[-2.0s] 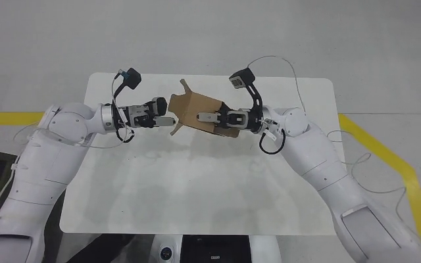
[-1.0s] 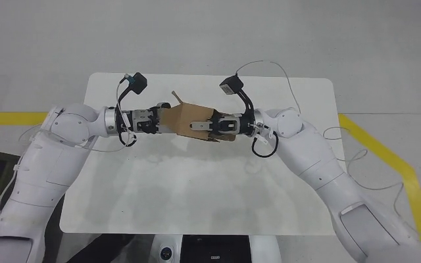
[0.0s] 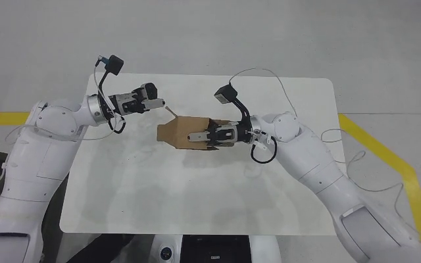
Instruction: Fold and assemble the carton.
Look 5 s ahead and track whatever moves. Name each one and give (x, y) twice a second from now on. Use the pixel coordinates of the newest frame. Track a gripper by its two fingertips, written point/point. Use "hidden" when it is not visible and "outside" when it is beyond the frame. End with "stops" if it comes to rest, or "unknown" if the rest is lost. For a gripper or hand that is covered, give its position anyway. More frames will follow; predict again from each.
brown cardboard carton: (194, 133) (190, 130) (188, 128) (193, 125) (200, 121) (203, 120) (200, 121) (198, 122) (195, 123) (191, 125) (190, 126)
robot's left gripper: (156, 91)/(163, 103) (160, 95)/(166, 110) (164, 101)/(170, 119) (165, 102)/(171, 119) (157, 95)/(162, 109) (160, 95)/(169, 119) (154, 91)/(171, 113) (155, 93)/(170, 112) (160, 98)/(171, 120) (165, 106)/(170, 125) (170, 108)/(173, 129)
robot's right gripper: (188, 138)/(188, 137) (184, 135)/(184, 134) (182, 133)/(182, 133) (180, 134)/(180, 134) (197, 122)/(197, 122) (195, 123)/(195, 123) (193, 124)/(193, 124) (189, 127)/(189, 127) (181, 129)/(181, 129) stops

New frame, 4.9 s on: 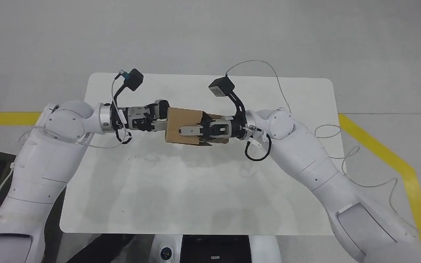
brown cardboard carton: (190, 126) (190, 126) (189, 127) (191, 129) (202, 132) (208, 136) (210, 136) (213, 135) (205, 138) (208, 138) (210, 137)
robot's left gripper: (169, 108)/(173, 128) (171, 110)/(174, 129) (170, 109)/(171, 125) (173, 111)/(174, 128) (160, 93)/(165, 121) (172, 104)/(181, 146) (178, 117)/(181, 160) (187, 117)/(189, 157) (190, 112)/(193, 152) (189, 114)/(192, 154) (190, 116)/(194, 156)
robot's right gripper: (179, 131)/(179, 131) (180, 131)/(180, 131) (180, 132)/(180, 132) (179, 133)/(179, 133) (193, 135)/(193, 135) (197, 136)/(197, 136) (197, 133)/(201, 138) (206, 130)/(210, 135) (196, 136)/(199, 138) (205, 135)/(208, 137) (212, 134)/(216, 136)

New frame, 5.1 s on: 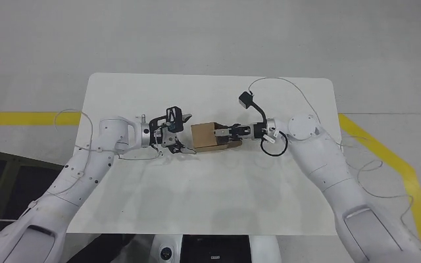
brown cardboard carton: (210, 137) (211, 137) (212, 137) (212, 137) (210, 140) (208, 142) (207, 141) (207, 139) (205, 140) stops
robot's left gripper: (190, 116)/(195, 155) (191, 115)/(198, 153) (196, 119)/(202, 157) (198, 117)/(205, 155) (200, 119)/(205, 157) (199, 120)/(204, 157) (197, 119)/(202, 157) stops
robot's right gripper: (215, 133)/(218, 135) (226, 131)/(226, 131) (225, 142)/(225, 142) (229, 150)/(229, 150) (219, 145)/(219, 145) (210, 144)/(210, 144) (211, 142)/(211, 142) (224, 137)/(224, 137) (217, 138)/(217, 138) (210, 140)/(210, 140) (206, 140)/(206, 140)

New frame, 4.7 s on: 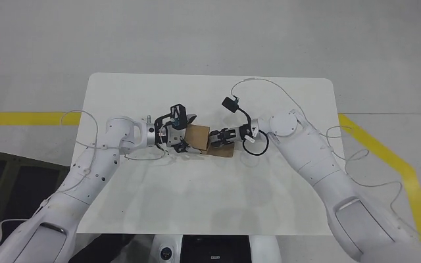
brown cardboard carton: (203, 141) (203, 140) (202, 140) (201, 140) (202, 140) (201, 140) (199, 139) (195, 138) stops
robot's left gripper: (195, 117)/(200, 154) (195, 117)/(200, 155) (194, 117)/(199, 155) (188, 111)/(196, 148) (185, 109)/(193, 145) (187, 115)/(193, 153) stops
robot's right gripper: (208, 140)/(208, 140) (205, 141)/(206, 141) (206, 141)/(206, 141) (217, 137)/(217, 137) (230, 146)/(233, 147) (225, 147)/(230, 149) (216, 146)/(220, 148) (210, 142)/(213, 143) (209, 134)/(211, 136) (212, 130)/(213, 133) (213, 125)/(214, 127)

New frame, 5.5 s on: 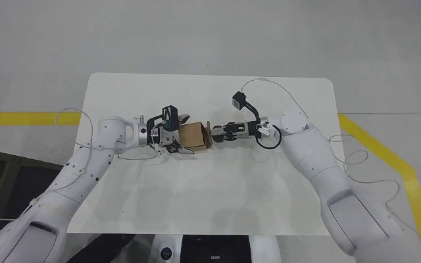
robot's left gripper: (189, 117)/(193, 155) (189, 117)/(193, 155) (189, 117)/(193, 155) (188, 116)/(192, 155) (188, 116)/(192, 154) (188, 116)/(192, 154) (186, 111)/(192, 149) (163, 90)/(175, 126) (141, 67)/(158, 101) (132, 51)/(151, 89) (128, 45)/(149, 84)
robot's right gripper: (210, 132)/(211, 135) (211, 133)/(211, 134) (209, 133)/(210, 134) (206, 135)/(207, 136) (201, 138)/(201, 138) (201, 135)/(203, 136) (207, 133)/(210, 133) (217, 123)/(221, 112) (253, 100)/(261, 76) (278, 84)/(296, 53) (285, 80)/(306, 46)

